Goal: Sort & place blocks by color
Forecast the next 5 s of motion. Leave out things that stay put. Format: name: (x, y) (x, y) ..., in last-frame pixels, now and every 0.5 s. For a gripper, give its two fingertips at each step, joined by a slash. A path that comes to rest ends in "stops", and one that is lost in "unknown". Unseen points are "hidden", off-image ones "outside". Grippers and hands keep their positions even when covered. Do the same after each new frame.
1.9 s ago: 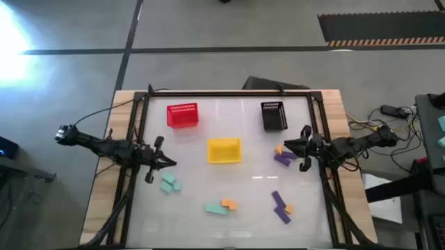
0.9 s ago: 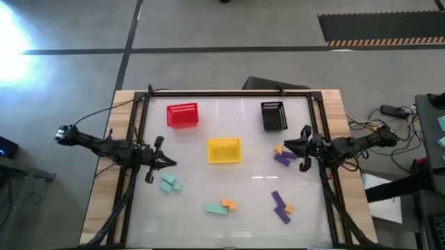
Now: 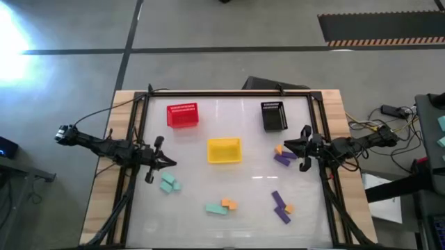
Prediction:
robot's left gripper: (177, 165)/(177, 165) (177, 165)/(177, 165) (175, 161)/(175, 161) (170, 146)/(170, 146) (166, 135)/(166, 135) (166, 135)/(166, 135) (161, 131)/(161, 131) (163, 133)/(163, 133) stops
robot's right gripper: (283, 145)/(283, 144) (283, 145)/(283, 144) (284, 142)/(284, 141) (284, 136)/(284, 135) (282, 134)/(282, 133) (275, 135)/(276, 134) (275, 139)/(276, 139) (282, 161)/(283, 161) (284, 162)/(287, 160) (282, 164)/(289, 158) (281, 165)/(286, 160)

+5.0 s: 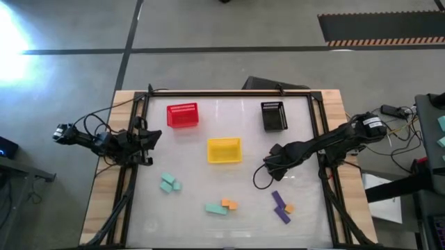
robot's left gripper: (165, 134)/(165, 134) (165, 134)/(165, 134) (165, 134)/(165, 134) (166, 135)/(166, 135) (166, 135)/(166, 135) (167, 135)/(167, 135) (167, 136)/(167, 136) (169, 137)/(169, 137) (176, 140)/(176, 140) (190, 151)/(190, 151) (182, 180)/(182, 180)
robot's right gripper: (281, 165)/(286, 160) (281, 164)/(283, 162) (274, 161)/(277, 158) (259, 157)/(260, 153) (239, 149)/(239, 145) (230, 149)/(230, 146) (229, 152)/(228, 146) (231, 155)/(231, 149) (227, 166)/(226, 161) (239, 157)/(239, 154) (248, 153)/(248, 151)

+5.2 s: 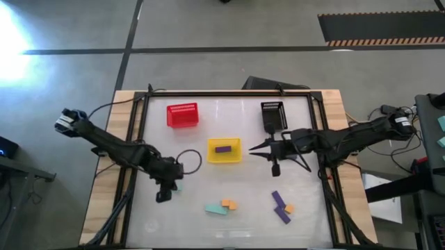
robot's left gripper: (176, 190)/(176, 190) (174, 191)/(174, 197) (177, 182)/(176, 193) (178, 180)/(177, 191) (177, 184)/(177, 189) (180, 178)/(179, 183) (183, 139)/(182, 144) (182, 113)/(181, 117) (184, 113)/(184, 117) (184, 110)/(184, 117) (191, 115)/(192, 123)

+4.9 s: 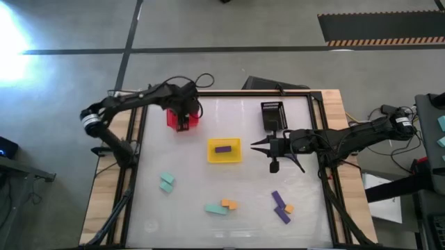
robot's left gripper: (186, 112)/(187, 120) (208, 126)/(210, 135) (211, 125)/(213, 135) (203, 126)/(206, 136) (196, 129)/(198, 139) (192, 132)/(194, 141) stops
robot's right gripper: (251, 147)/(251, 145) (251, 147)/(251, 145) (258, 142)/(259, 141) (276, 137)/(277, 136) (282, 140)/(285, 139) (276, 143)/(286, 141) (273, 147)/(283, 144) (271, 148)/(281, 145) (271, 149)/(280, 147) (272, 148)/(276, 147) (264, 135)/(268, 133)

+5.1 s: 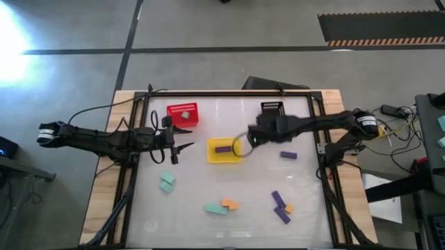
teal rectangular block: (167, 178) (167, 178) (167, 178) (167, 178) (167, 178) (167, 178) (167, 178) (167, 178) (167, 178) (171, 168) (179, 152)
robot's left gripper: (192, 132)/(194, 141) (192, 132)/(194, 141) (192, 132)/(194, 141) (193, 132)/(195, 141) (187, 151)/(191, 157) (163, 169)/(162, 177) (166, 170)/(164, 178) (167, 173)/(165, 181) (166, 173)/(164, 180) (167, 172)/(166, 177) (178, 162)/(178, 167)
robot's right gripper: (263, 128)/(267, 126) (268, 112)/(272, 111) (269, 115)/(274, 113) (261, 116)/(268, 113) (258, 126)/(264, 121) (257, 127)/(263, 122) (256, 128)/(261, 123) (256, 128)/(261, 123) (256, 129)/(261, 124) (256, 131)/(262, 126) (257, 133)/(262, 127)

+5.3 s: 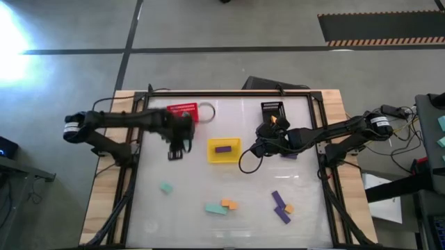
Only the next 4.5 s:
teal rectangular block: (184, 142) (183, 113) (184, 116) hidden hidden (185, 119) stops
robot's left gripper: (182, 140)/(182, 145) (178, 114)/(179, 119) (176, 112)/(177, 118) (179, 110)/(181, 118) (201, 129)/(203, 139) (202, 128)/(203, 138) stops
robot's right gripper: (257, 133)/(262, 127) (257, 133)/(262, 127) (258, 133)/(263, 128) (257, 136)/(262, 131) (253, 172)/(256, 165) (274, 190)/(279, 185) (276, 198)/(282, 193) stops

